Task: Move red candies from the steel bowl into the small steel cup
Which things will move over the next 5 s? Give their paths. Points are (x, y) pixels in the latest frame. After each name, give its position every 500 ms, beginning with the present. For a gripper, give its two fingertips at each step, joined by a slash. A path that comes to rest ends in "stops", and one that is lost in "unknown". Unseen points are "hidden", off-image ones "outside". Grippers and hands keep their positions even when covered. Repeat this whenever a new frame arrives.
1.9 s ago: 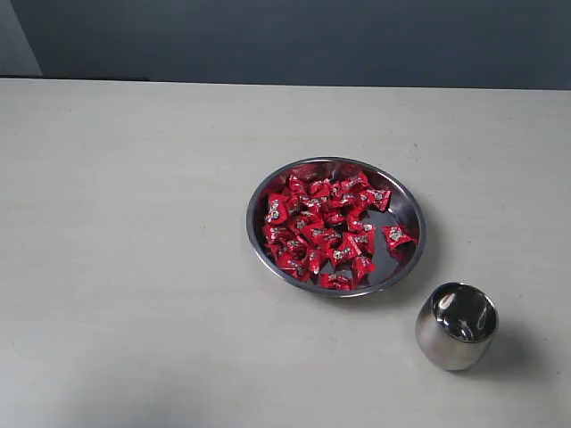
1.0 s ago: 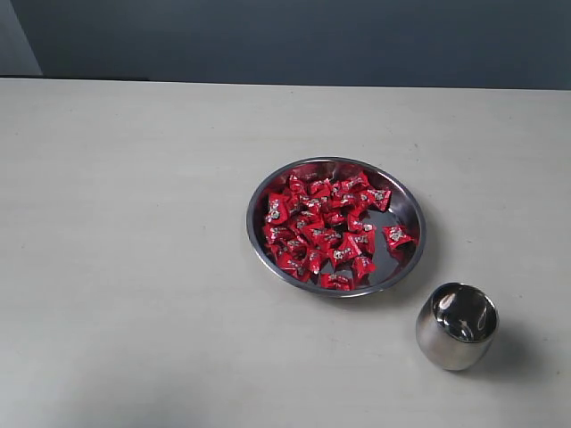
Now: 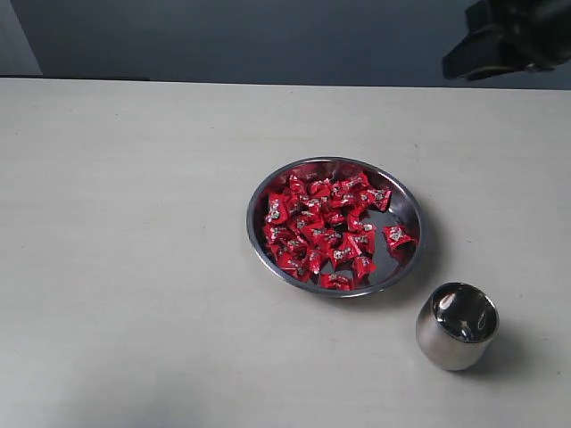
red wrapped candy: (398, 236) (398, 236) (398, 236) (398, 236) (398, 236) (398, 236) (399, 238) (397, 240) (394, 238) (392, 212) (410, 183)
robot's right gripper: (436, 60)/(460, 63) (378, 169)/(401, 164) (378, 218)/(401, 212) (380, 232)/(403, 226) (380, 232)/(403, 226) (379, 229)/(402, 223) (379, 240)/(401, 234) (381, 245)/(404, 239) (396, 241)/(398, 241) (394, 219)/(394, 219) (401, 169)/(401, 169)

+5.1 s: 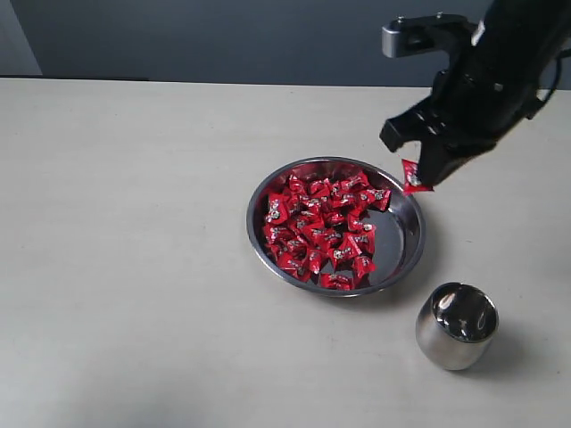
red wrapped candy: (415, 177) (431, 233) (448, 288) (458, 321) stops
red wrapped candy: (362, 267) (362, 267) (362, 267) (362, 267) (362, 267) (362, 267) hidden (366, 267) (373, 240) (387, 188) hidden
robot's right gripper: (419, 184)/(419, 184) (472, 274)/(472, 274) (462, 307)/(468, 305) (404, 198)/(425, 194) (359, 216)/(385, 212) (342, 256)/(366, 250) (352, 275)/(377, 268) (361, 274)/(364, 273) (363, 246)/(365, 246) (388, 196)/(389, 196) (361, 217)/(363, 217)

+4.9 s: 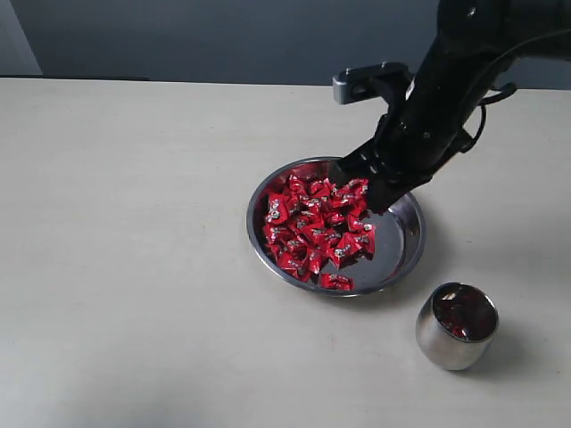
red wrapped candy: hidden (365, 250) (364, 249) (379, 238) (406, 200) (425, 231) (441, 281) (457, 331) stops
robot's right gripper: (368, 206)/(369, 205) (351, 251)/(369, 246) (361, 245)/(364, 244) (372, 229)/(373, 229) (392, 185)/(392, 185) (469, 272)/(469, 272) (466, 279)/(474, 276) (437, 262)/(460, 255) (367, 203)/(386, 198) (355, 240)/(372, 234) (328, 250)/(352, 242)

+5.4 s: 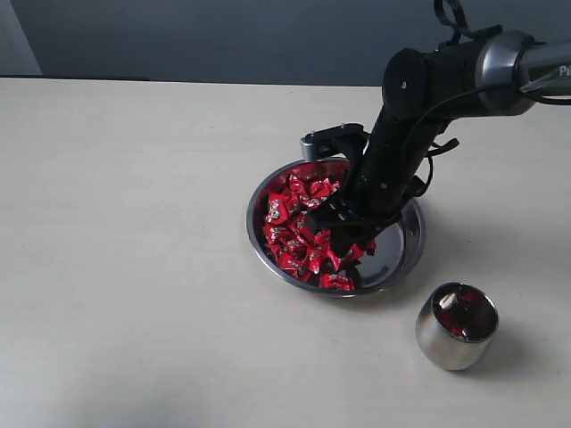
red wrapped candy: (343, 256) hidden hidden hidden hidden (450, 300) (450, 301) (463, 316) (471, 325) stops
robot's right gripper: (330, 253)/(353, 245) (331, 270)/(353, 261) (334, 260)/(347, 255) (364, 204)/(380, 198) (446, 280)/(464, 272) (466, 297)/(484, 289) (457, 304)/(477, 296) (452, 306)/(482, 293) (383, 213)/(410, 205) (348, 228)/(371, 220) (353, 244)/(374, 236)

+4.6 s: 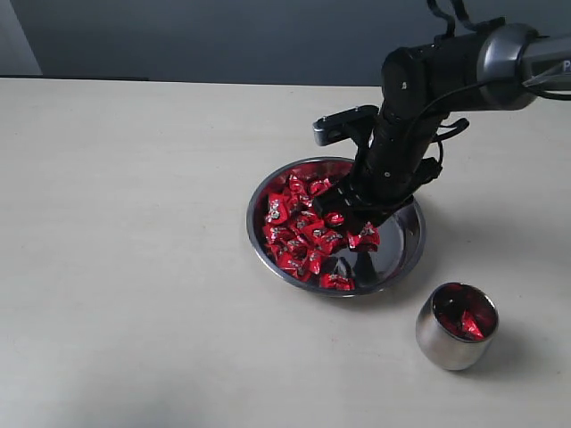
red wrapped candy: (363, 235) (363, 238) (366, 218) (420, 216) (455, 289) (454, 294) (451, 306) (459, 309) stops
robot's right gripper: (346, 231)/(369, 224) (353, 245)/(374, 237) (362, 224)/(373, 220) (430, 230)/(445, 225) (448, 291)/(463, 286) (451, 296)/(466, 291) (455, 296)/(476, 290) (414, 227)/(434, 221) (346, 207)/(370, 200) (336, 223)/(358, 216) (353, 227)/(367, 221)

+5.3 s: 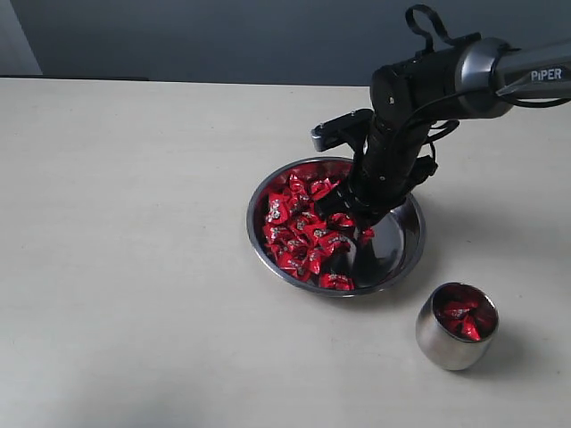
red wrapped candy: (365, 230) (365, 231) (402, 263) (438, 296) (454, 309) stops
red wrapped candy: (334, 243) (334, 243) (334, 243) (334, 243) (333, 243) (331, 243) (330, 243) (335, 235) (345, 223) (355, 211) (389, 237)
robot's right gripper: (356, 227)/(368, 222) (365, 221)/(366, 221) (430, 226)/(431, 226) (459, 292)/(460, 292) (441, 287)/(466, 279) (370, 220)/(393, 214) (331, 238)/(350, 231) (328, 252)/(346, 246) (332, 257)/(344, 252) (347, 215)/(361, 210) (429, 275)/(446, 268)

